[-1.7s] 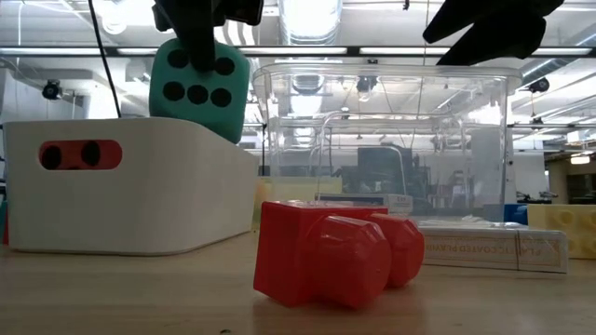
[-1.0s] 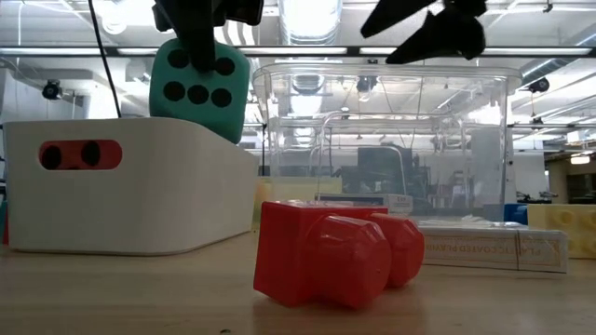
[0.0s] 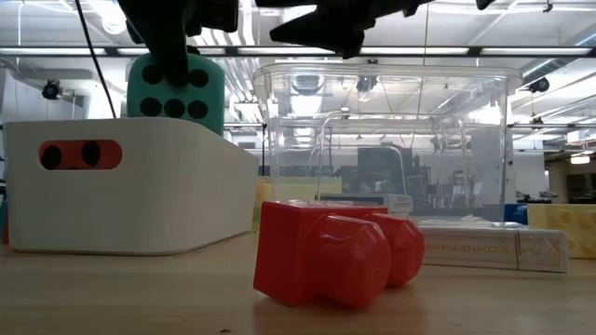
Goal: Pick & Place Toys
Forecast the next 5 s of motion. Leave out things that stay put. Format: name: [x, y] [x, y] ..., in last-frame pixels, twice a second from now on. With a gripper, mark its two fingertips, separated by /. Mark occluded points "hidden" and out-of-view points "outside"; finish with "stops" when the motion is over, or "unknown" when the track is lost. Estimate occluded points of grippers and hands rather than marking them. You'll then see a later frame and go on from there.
green foam die: [175, 100] [174, 98] [177, 96] [181, 93] [184, 90] [170, 94] [170, 92] [174, 90] [170, 91] stops
robot's left gripper: [192, 119]/[182, 87] [191, 118]/[180, 85] [192, 117]/[182, 84] [199, 114]/[191, 77] [200, 109]/[191, 66] [185, 122]/[174, 76] [188, 120]/[177, 71] [197, 113]/[187, 61] [198, 112]/[190, 61] [205, 71]/[197, 8] [158, 86]/[142, 32]
robot's right gripper: outside/[270, 31] outside/[271, 35] [239, 16]/[251, 36] [229, 24]/[229, 24] [197, 33]/[197, 33] [195, 49]/[195, 49] [191, 46]/[191, 46] [193, 49]/[193, 49] [183, 65]/[183, 65] [181, 62]/[181, 62] [181, 57]/[181, 57]

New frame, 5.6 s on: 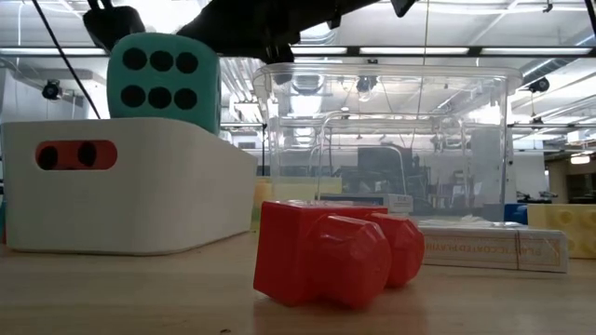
green foam die: [164, 88] [177, 90] [189, 92] [189, 92] [189, 92] [191, 92] [197, 94] [203, 95] [209, 97] stops
clear plastic bin: [386, 149] [386, 149] [386, 149] [386, 149] [386, 149] [387, 149] [392, 151] [397, 154] stops
robot's left gripper: [128, 64]/outside [108, 66]/outside [37, 104]/outside [27, 108]/outside [27, 108]/outside [26, 107]/outside [23, 107]/outside [23, 107]/outside [23, 107]/outside [28, 144]/[8, 117] [28, 186]/[45, 174]
robot's right gripper: [176, 40]/[177, 40] [170, 26]/[171, 27] [169, 22]/[190, 49] [237, 26]/[254, 51] [316, 69]/[319, 85] [346, 124]/[345, 125] [342, 124]/[342, 124] [355, 132]/[355, 132] [352, 116]/[354, 118] [374, 89]/[376, 96] [389, 67]/[391, 74]

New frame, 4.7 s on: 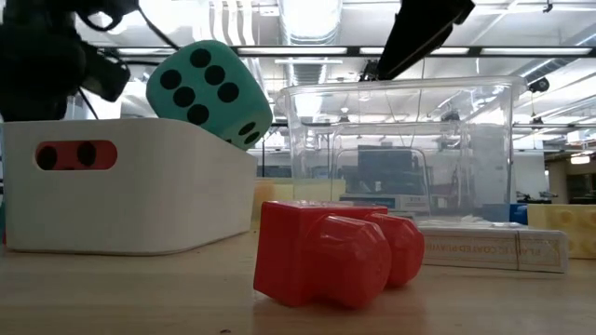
robot's left gripper: [26, 164]/[27, 154] [25, 188]/[46, 178] [1, 208]/[32, 205] outside/[32, 215] [3, 222]/[31, 213] outside/[19, 222] outside/[3, 230] outside/[2, 230] outside/[5, 208] [57, 151]/[63, 151] [167, 125]/[174, 123]
robot's right gripper: [380, 72]/[381, 81] [394, 73]/[394, 77] [405, 95]/[404, 95] [407, 99]/[406, 98] [415, 114]/[413, 110] [415, 116]/[414, 112] [415, 116]/[414, 112] [406, 110]/[406, 108] [395, 98]/[396, 99] [395, 97]/[396, 99] [387, 84]/[392, 89]

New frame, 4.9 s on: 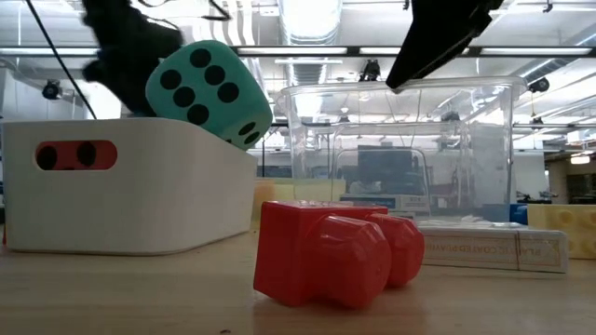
robot's left gripper: [146, 121]/[154, 120] [191, 131]/[199, 127] [200, 159]/[208, 157] [208, 179]/[215, 178] [205, 190]/[211, 189] [204, 190]/[213, 189] [199, 190]/[217, 187] [188, 174]/[205, 171] [171, 125]/[188, 110] [145, 109]/[152, 84] [131, 109]/[138, 84]
robot's right gripper: [389, 86]/[393, 91] [387, 74]/[395, 81] [402, 76]/[412, 81] [407, 81]/[417, 84] [409, 86]/[419, 89] [413, 94]/[423, 95] [414, 96]/[423, 97] [414, 95]/[423, 96] [441, 62]/[455, 71] outside outside

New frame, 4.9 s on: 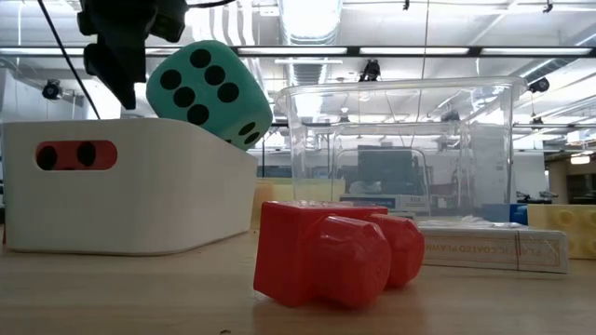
robot's left gripper: [131, 109]/[139, 84] [128, 108]/[132, 81] [125, 108]/[131, 79] [125, 107]/[131, 79] [125, 107]/[131, 78] [124, 107]/[130, 78] [125, 96]/[128, 62] [195, 10]/outside [213, 2]/outside outside outside

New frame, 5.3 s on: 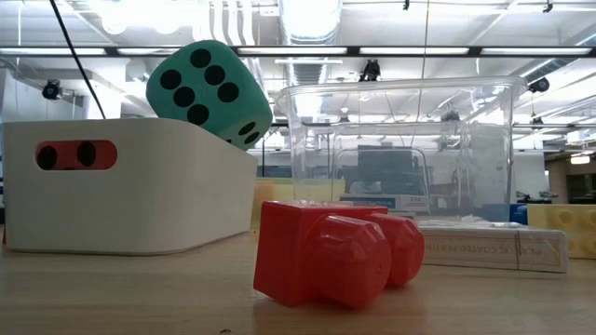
robot's left gripper: outside outside outside outside outside outside outside outside outside [248, 84]/[253, 77] [236, 155]/[240, 152]
robot's right gripper: outside outside outside outside outside outside outside outside outside outside [470, 35]/[473, 49]

